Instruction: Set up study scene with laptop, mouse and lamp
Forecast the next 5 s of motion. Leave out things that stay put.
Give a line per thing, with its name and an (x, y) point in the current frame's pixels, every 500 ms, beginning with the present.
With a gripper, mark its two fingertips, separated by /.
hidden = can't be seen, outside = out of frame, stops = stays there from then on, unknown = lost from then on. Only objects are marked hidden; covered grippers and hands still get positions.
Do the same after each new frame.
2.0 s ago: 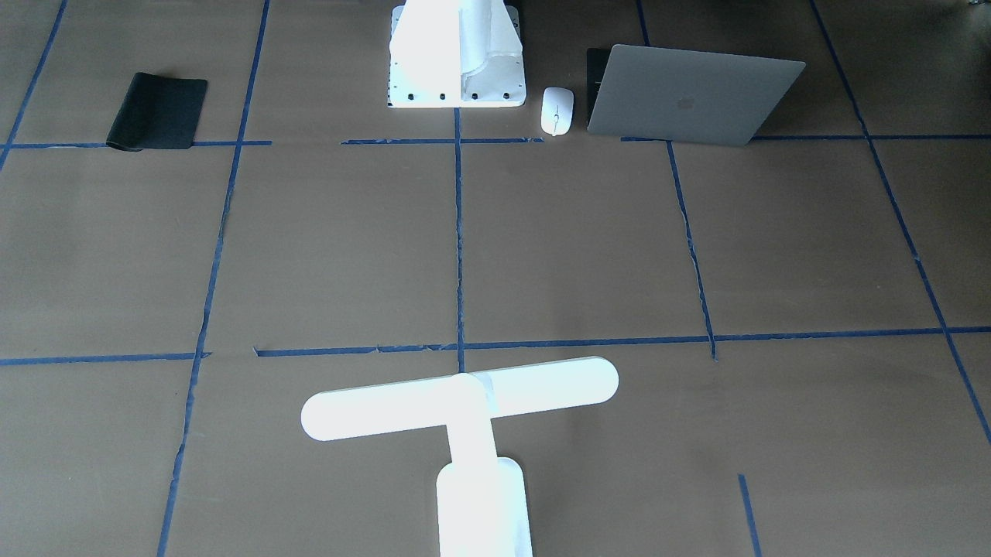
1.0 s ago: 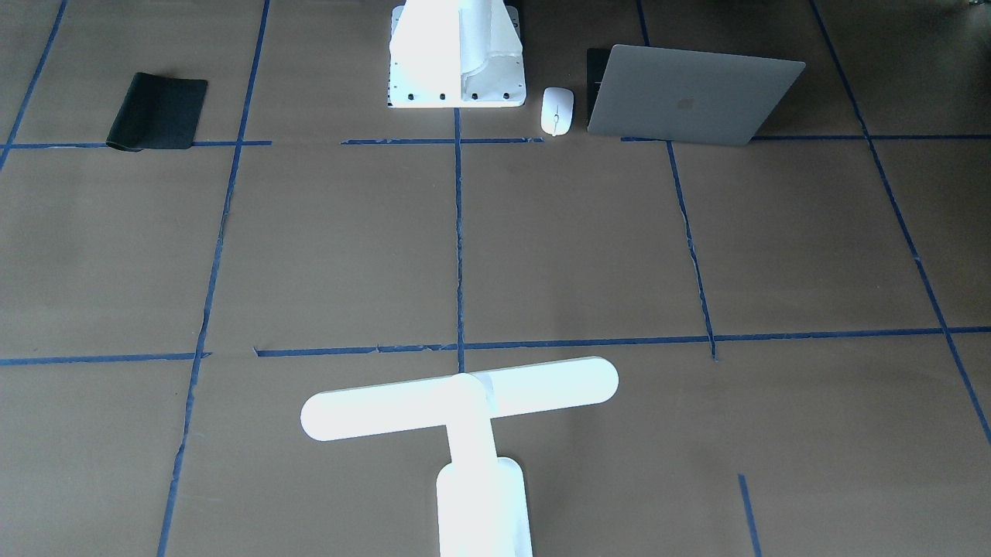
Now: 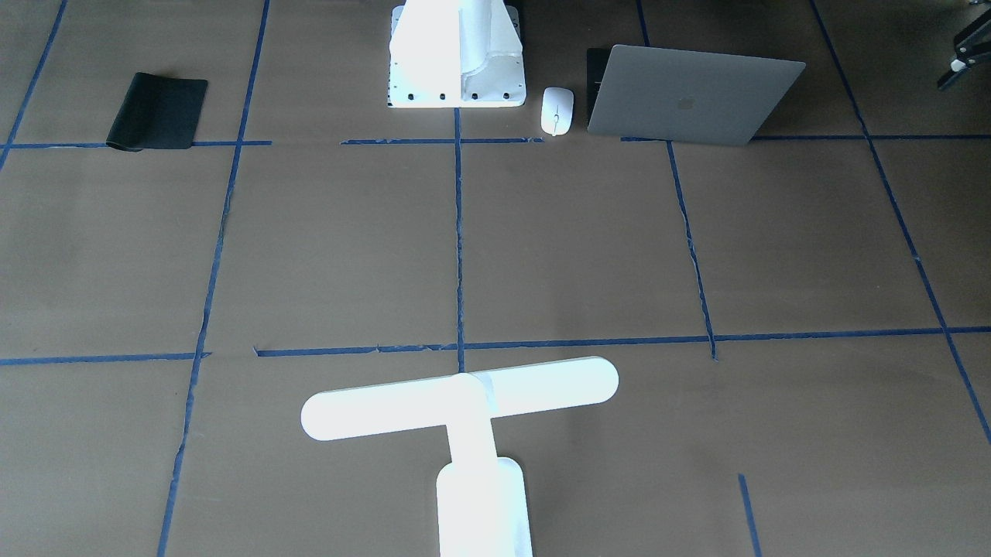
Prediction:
grey laptop: (687, 96) (687, 96) (687, 96) (687, 96) (687, 96) (687, 96) (680, 92) (672, 110) (665, 146) (657, 181) (624, 232)
robot's left gripper: outside/(940, 88) (881, 97)/(837, 48) (783, 99)/(753, 47) (725, 86)/(708, 34) (726, 86)/(712, 37) (722, 85)/(712, 48) (712, 69)/(712, 66) (721, 73)/(720, 70) (722, 93)/(722, 91) (698, 141)/(697, 138) (658, 210)/(657, 207)

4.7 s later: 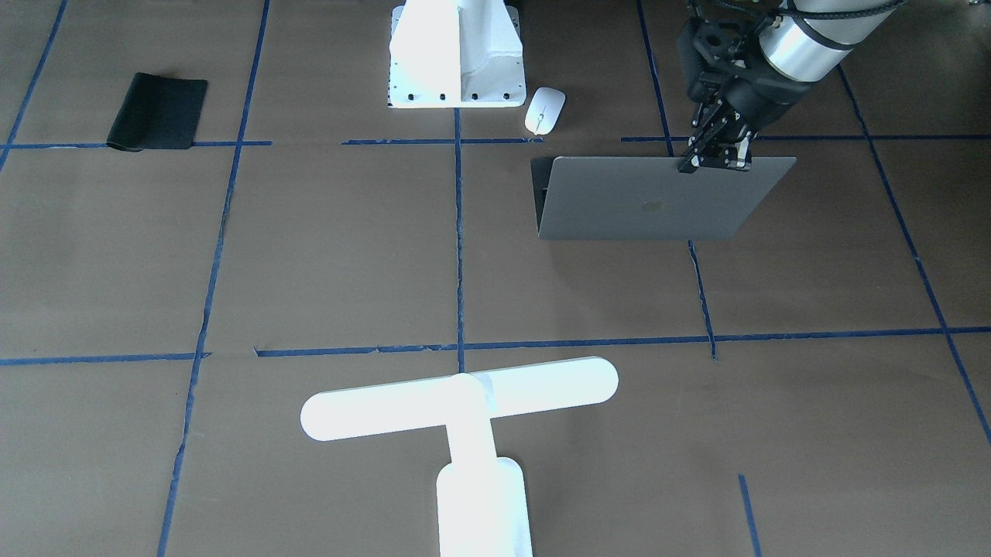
grey laptop: (653, 197) (601, 261) (548, 325) (542, 339) (538, 352) stops
white desk lamp: (469, 446) (469, 446) (469, 447) (480, 448) (492, 449) stops
robot's left gripper: (683, 169)/(682, 167) (636, 243)/(635, 240) (578, 323)/(577, 320) (572, 375)/(571, 372) (606, 383)/(600, 358) (665, 361)/(646, 303) (752, 284)/(722, 228) (854, 219)/(804, 177) (915, 188)/(859, 156) (919, 181)/(862, 149) (919, 178)/(862, 146)
robot's right gripper: outside outside outside outside outside outside outside outside (9, 171)/outside (91, 151)/(44, 158) (124, 130)/(80, 137)

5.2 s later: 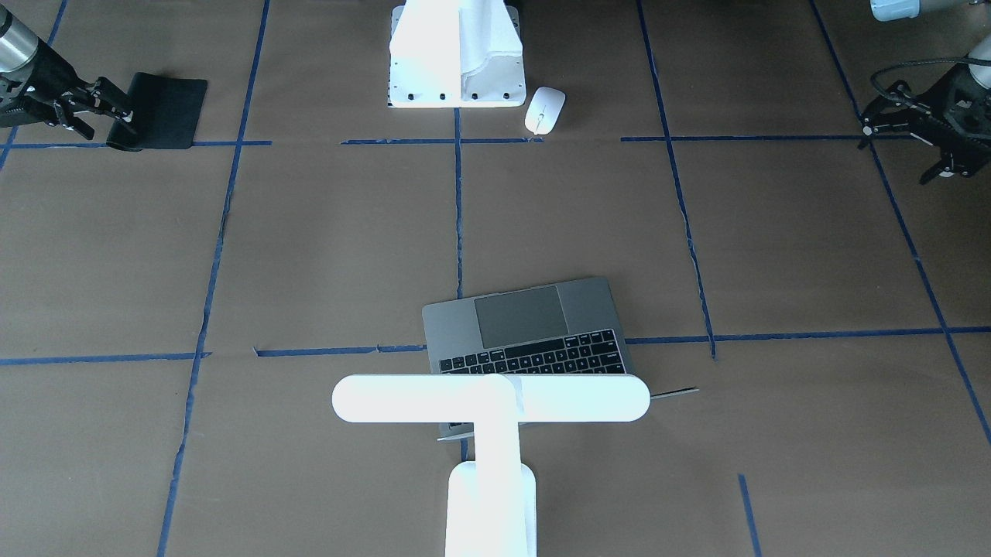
black mouse pad: (158, 111) (158, 111) (162, 116) (167, 120) (197, 154) (242, 204) (289, 261) (325, 311) (324, 327) (324, 344) (324, 351)
robot's right gripper: (134, 129)/(91, 135) (136, 129)/(96, 134) (128, 133)/(114, 134) (132, 132)/(131, 132) (148, 162)/(148, 162) (196, 216)/(195, 216) (251, 272)/(251, 272) (287, 341)/(286, 341) (284, 374)/(284, 374) (294, 378)/(269, 371) (277, 366)/(224, 356)

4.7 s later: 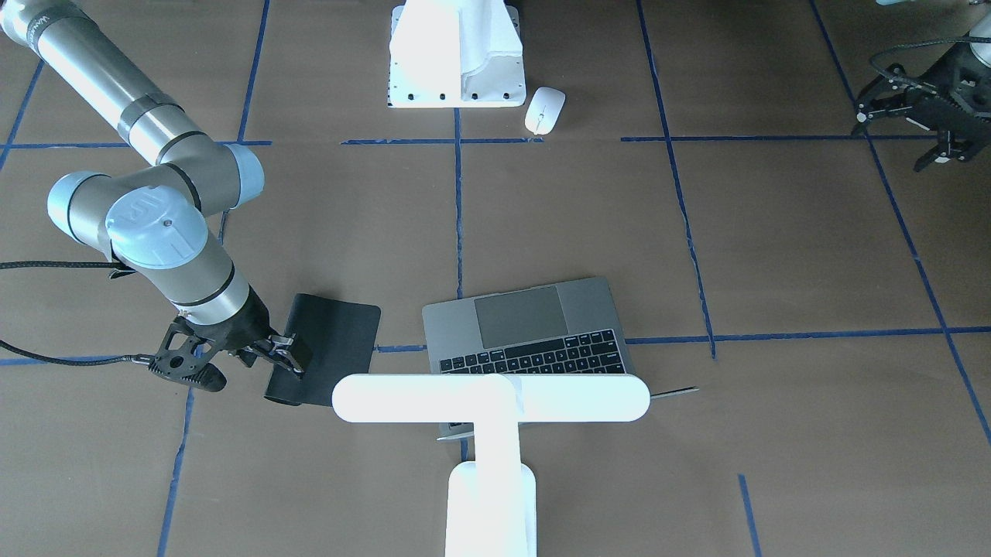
robot's left gripper: (913, 165)/(855, 134) (893, 162)/(833, 136) (829, 158)/(771, 136) (742, 148)/(688, 130) (671, 129)/(622, 114) (615, 99)/(570, 84) (577, 103)/(533, 89) (572, 107)/(529, 93) (571, 107)/(531, 95) (563, 107)/(536, 99) (557, 98)/(528, 87)
robot's right gripper: (297, 374)/(254, 363) (250, 355)/(194, 350) (120, 308)/(56, 317) outside outside outside stops

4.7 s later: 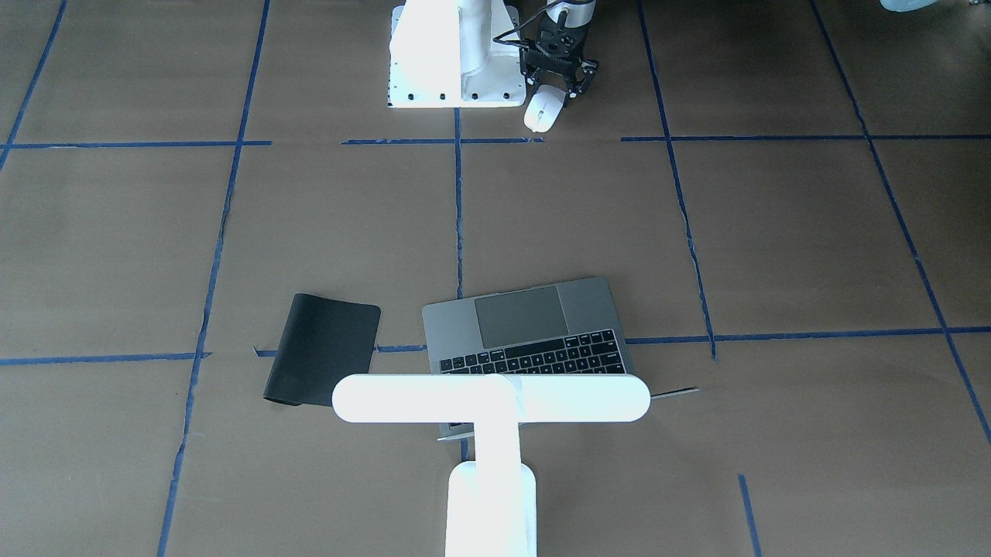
white mouse: (545, 108) (531, 122) (518, 136) (470, 179) (404, 239) (338, 298) (318, 310) stops
robot's left gripper: (561, 104)/(533, 95) (557, 99)/(527, 88) (547, 123)/(514, 114) (497, 172)/(462, 165) (424, 230)/(387, 227) (359, 286)/(321, 286) (330, 295)/(291, 298) (331, 286)/(272, 291) (335, 284)/(274, 285) (411, 258)/(352, 251) (544, 212)/(489, 195)

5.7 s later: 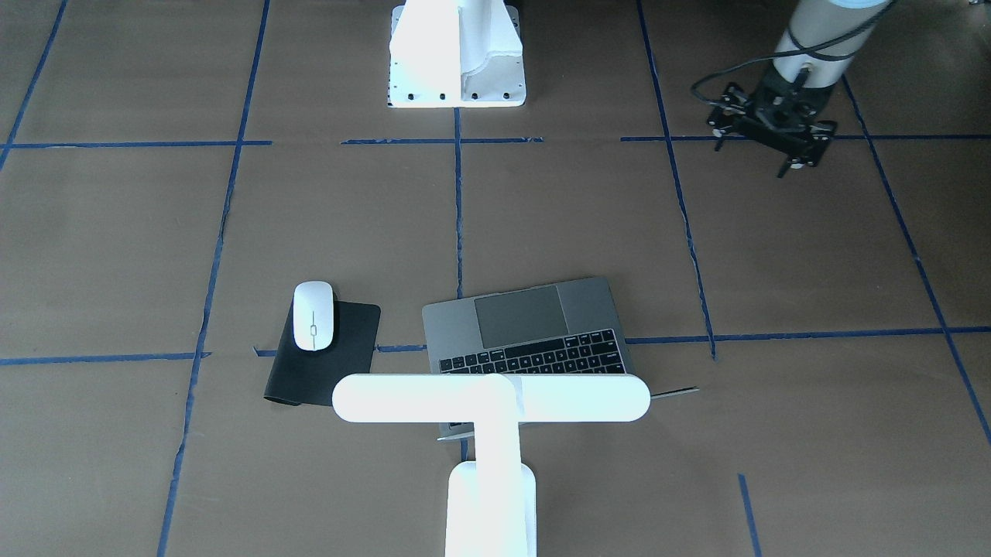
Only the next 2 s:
robot's left gripper: (782, 172)/(725, 148) (957, 167)/(892, 146) outside outside outside

